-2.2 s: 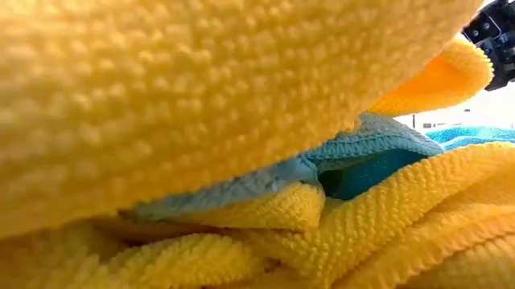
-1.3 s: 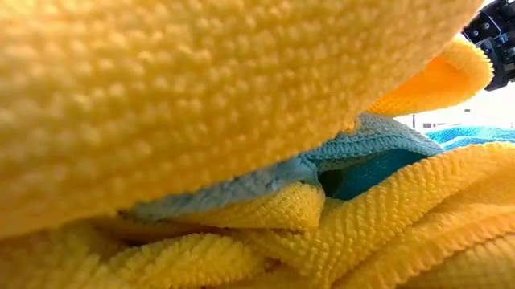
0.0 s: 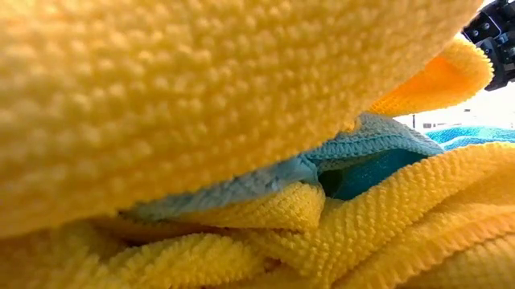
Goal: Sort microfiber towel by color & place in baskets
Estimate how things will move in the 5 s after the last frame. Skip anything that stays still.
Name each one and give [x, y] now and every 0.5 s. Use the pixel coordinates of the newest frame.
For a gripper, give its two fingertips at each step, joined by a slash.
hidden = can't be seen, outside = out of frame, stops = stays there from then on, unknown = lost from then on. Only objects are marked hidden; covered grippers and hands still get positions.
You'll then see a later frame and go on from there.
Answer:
blue microfiber towel: [479, 144] [479, 144] [479, 144] [479, 144] [479, 144] [479, 144] [479, 144] [479, 144] [475, 147] [478, 127] [488, 77]
robot's right gripper: [430, 81]/[430, 81] [430, 81]/[430, 81] [430, 81]/[430, 81] [430, 81]/[430, 81] [417, 46]/[417, 46] [375, 42]/[375, 42] [380, 47]/[380, 47] [445, 70]/[449, 73] [509, 153]/outside [513, 200]/outside [454, 62]/[455, 63]

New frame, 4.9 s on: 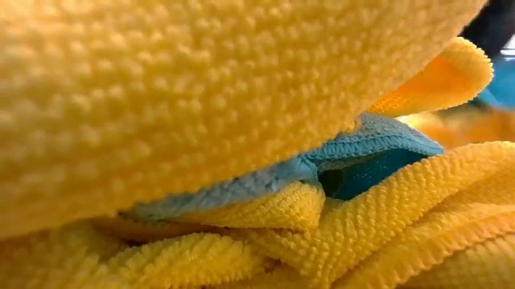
blue microfiber towel: [491, 90] [474, 52] [459, 138] [464, 135] [470, 135] [460, 112] [437, 69] [428, 111] hidden hidden hidden
yellow microfiber towel: [467, 135] [491, 104] hidden hidden hidden hidden [484, 150] stops
robot's right gripper: [465, 83]/[466, 83] [445, 58]/[447, 59] [476, 156]/[481, 157] [469, 131]/[475, 135] [470, 133]/[478, 136] [444, 78]/[445, 79] [395, 1]/[395, 1] [401, 65]/[401, 65] [397, 131]/[398, 131] [400, 119]/[412, 119] [415, 94]/[416, 94]

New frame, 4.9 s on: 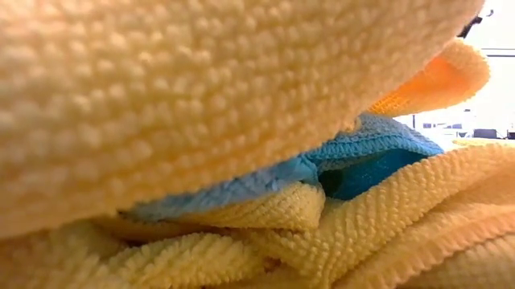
robot's left gripper: [130, 68]/[130, 68] [130, 68]/[130, 68] [130, 68]/[130, 68] [137, 62]/[137, 62] [146, 65]/[146, 65] [137, 90]/[140, 87] [94, 132]/[99, 133] [99, 129]/[99, 129] [157, 19]/[157, 19] outside [258, 12]/[258, 12]
robot's right gripper: [414, 92]/[420, 95] [380, 82]/[380, 82] [395, 99]/[395, 99] [422, 125]/[422, 125] [414, 123]/[414, 123] stops

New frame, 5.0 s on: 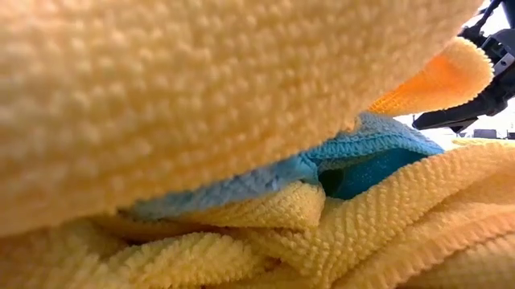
robot's left gripper: [258, 12]/[258, 12] [257, 89]/[257, 89] [254, 140]/[258, 140] [250, 114]/[255, 113] [249, 149]/[253, 150] [250, 115]/[254, 114] [227, 51]/[228, 44] [167, 65]/[165, 57] [164, 74]/[163, 66] [163, 73]/[160, 65] [162, 73]/[159, 64]
robot's right gripper: [414, 126]/[414, 126] [414, 127]/[414, 127] [415, 128]/[415, 128] [416, 130]/[416, 130] [416, 130]/[416, 130] [416, 130]/[416, 130] [409, 122]/[409, 122] [403, 77]/[403, 77] outside outside outside

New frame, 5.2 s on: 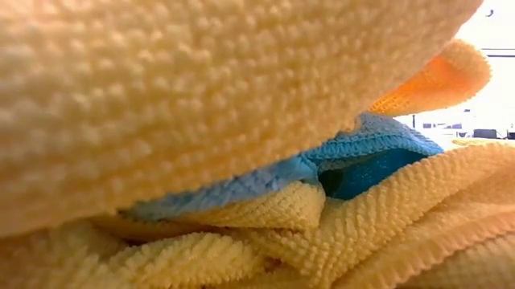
blue microfiber towel: hidden hidden [439, 44] [426, 76] [419, 114] [415, 143] [414, 152] stops
robot's left gripper: [162, 73]/[159, 64] [162, 73]/[159, 64] [162, 73]/[159, 64] [162, 73]/[160, 64] [162, 73]/[159, 64] [162, 73]/[159, 64] [162, 73]/[159, 64] [162, 73]/[159, 64] [166, 72]/[164, 64] [141, 64]/[137, 57] outside
robot's right gripper: outside outside outside [421, 35]/[421, 35] [406, 73]/[406, 73] [406, 135]/[406, 135] [403, 163]/[403, 163] [397, 147]/[405, 149] [398, 95]/[407, 100] [361, 53]/[362, 66] [369, 69]/[370, 82]

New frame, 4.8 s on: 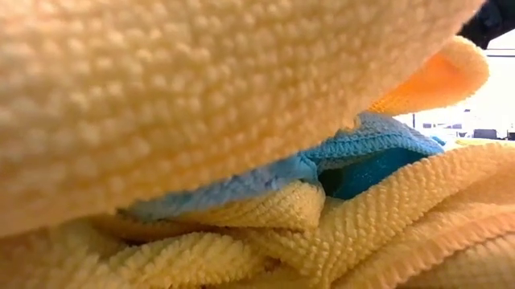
robot's left gripper: [70, 52]/[63, 41] outside outside outside outside outside [249, 37]/[249, 37] [258, 129]/[258, 129] [252, 169]/[253, 170] [251, 123]/[254, 122] [230, 67]/[231, 62]
robot's right gripper: [365, 73]/[366, 85] [372, 66]/[372, 78] [369, 60]/[370, 74] [369, 61]/[370, 73] [371, 64]/[371, 76] [372, 67]/[372, 78] [374, 73]/[374, 83] [381, 88]/[382, 98] stops

